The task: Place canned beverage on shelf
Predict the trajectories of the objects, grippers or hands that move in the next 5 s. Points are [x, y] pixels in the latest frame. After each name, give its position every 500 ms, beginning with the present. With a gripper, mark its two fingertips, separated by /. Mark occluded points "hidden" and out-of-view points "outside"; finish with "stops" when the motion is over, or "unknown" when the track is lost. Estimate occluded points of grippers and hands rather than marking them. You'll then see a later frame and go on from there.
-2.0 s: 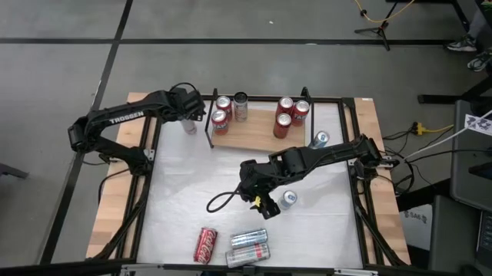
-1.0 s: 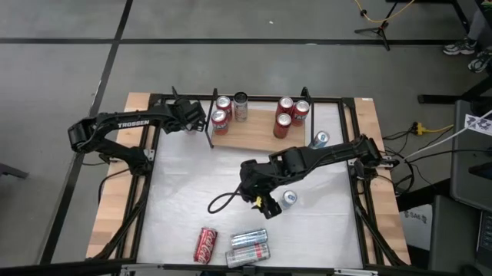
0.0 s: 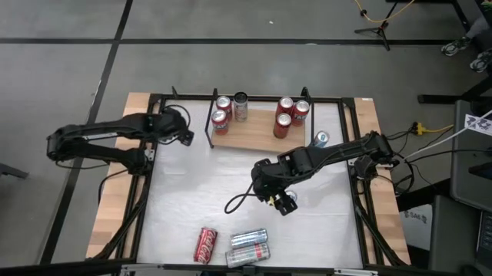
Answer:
silver can with dark top: [174, 130] [195, 159] [209, 184] [210, 190] stops
robot's left gripper: [177, 125]/[187, 130] [188, 147]/[195, 155] [210, 179]/[210, 192] [214, 183]/[213, 197] [214, 184]/[213, 199] [214, 183]/[213, 200] [212, 182]/[210, 201] [198, 182]/[196, 200] [192, 181]/[192, 198] [194, 185]/[198, 201] [197, 183]/[203, 198]
robot's right gripper: [270, 205]/[260, 187] [268, 204]/[259, 187] [261, 205]/[252, 188] [252, 208]/[243, 190] [251, 208]/[242, 190] [251, 208]/[242, 190] [241, 210]/[233, 191] [229, 211]/[220, 191] [218, 204]/[210, 185] [226, 195]/[219, 178] [223, 199]/[217, 182]

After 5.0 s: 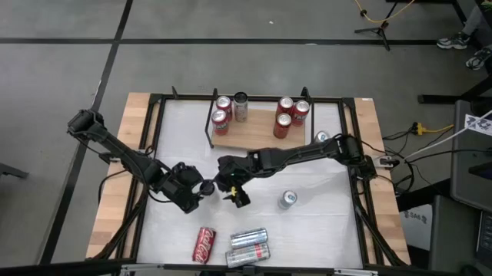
silver can with dark top: [208, 192] [208, 189] [209, 189] [210, 189] [210, 189] [210, 189] [216, 187] [232, 162] [240, 142] [242, 127] [240, 124]
robot's right gripper: [223, 199]/[217, 182] [223, 202]/[216, 185] [224, 197]/[219, 180] [215, 193]/[211, 176] [211, 195]/[207, 177] [207, 194]/[204, 178] [212, 190]/[209, 177] [230, 165]/[228, 150] [238, 144]/[238, 131] [239, 125]/[240, 113] [238, 122]/[239, 110]

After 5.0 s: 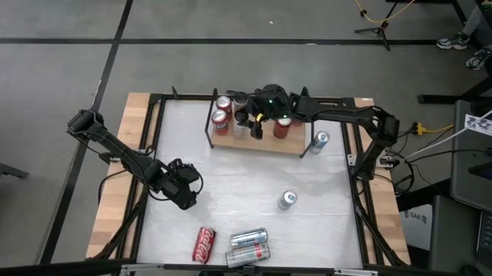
robot's right gripper: [238, 122]/[239, 110] [238, 121]/[240, 109] [236, 121]/[238, 110] [236, 122]/[238, 107] [231, 114]/[234, 99] [236, 125]/[236, 108] [245, 168]/[240, 149] [263, 201]/[255, 183] [282, 197]/[280, 179] [289, 195]/[288, 177] [290, 196]/[289, 179]

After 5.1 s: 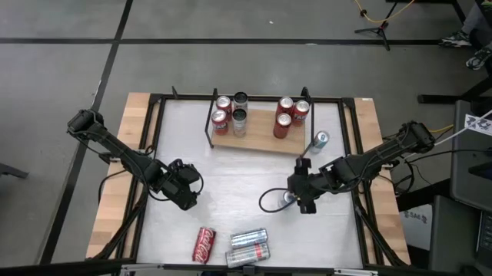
robot's left gripper: [194, 178]/[200, 194] [194, 178]/[200, 194] [194, 178]/[200, 194] [194, 178]/[200, 194] [194, 178]/[200, 194] [194, 178]/[200, 194] [194, 178]/[200, 194] [194, 178]/[200, 194] [195, 175]/[202, 191] [199, 174]/[206, 190] [208, 171]/[214, 187]
robot's right gripper: [290, 197]/[289, 180] [289, 204]/[288, 186] [289, 206]/[288, 189] [289, 207]/[289, 189] [288, 208]/[287, 190] [289, 206]/[288, 189] [290, 205]/[288, 188] [290, 206]/[288, 188] [290, 206]/[288, 188] [289, 207]/[286, 191] [281, 203]/[280, 191]

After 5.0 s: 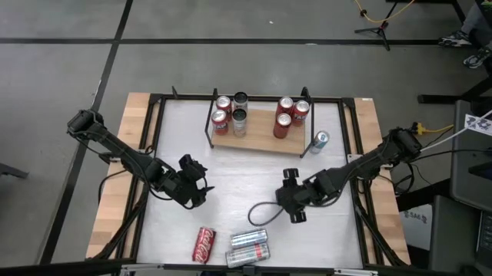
slim blue and silver can: [284, 196] [264, 175] [260, 131] [261, 112] stops
robot's left gripper: [208, 171]/[214, 187] [215, 165]/[221, 181] [217, 164]/[224, 180] [217, 165]/[224, 181] [217, 163]/[225, 178] [217, 162]/[225, 178] [217, 162]/[225, 178] [217, 162]/[225, 178] [218, 162]/[225, 178] [226, 171]/[231, 189] [202, 197]/[211, 207]
robot's right gripper: [281, 203]/[280, 191] [265, 178]/[264, 165] [261, 135]/[261, 123] [262, 114]/[263, 103] [262, 110]/[263, 100] [262, 112]/[262, 102] [261, 113]/[262, 103] [261, 113]/[262, 101] [261, 112]/[262, 99] [266, 106]/[267, 93] [272, 116]/[272, 102]

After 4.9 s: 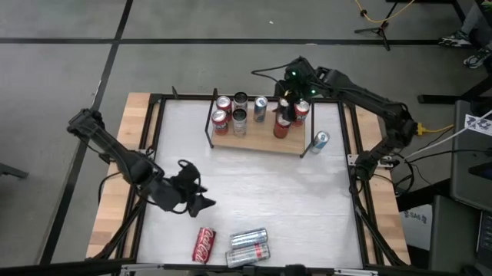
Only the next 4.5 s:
red Coca-Cola can: [204, 245] [204, 245] [204, 245] [203, 245] [201, 245] [196, 245] [190, 235] [194, 225] [228, 201] [258, 186]
robot's left gripper: [210, 190]/[217, 202] [183, 233]/[199, 238] [194, 242]/[209, 247] [196, 240]/[211, 246] [197, 240]/[210, 245] [194, 242]/[206, 249] [183, 236]/[196, 243] [190, 225]/[203, 232] [225, 204]/[236, 206] [259, 185]/[265, 189]
robot's right gripper: [272, 112]/[273, 98] [267, 137]/[264, 122] [266, 158]/[260, 143] [267, 172]/[260, 157] [267, 171]/[260, 156] [270, 171]/[262, 156] [270, 171]/[262, 156] [270, 171]/[262, 156] [273, 180]/[264, 166] [287, 185]/[280, 169]

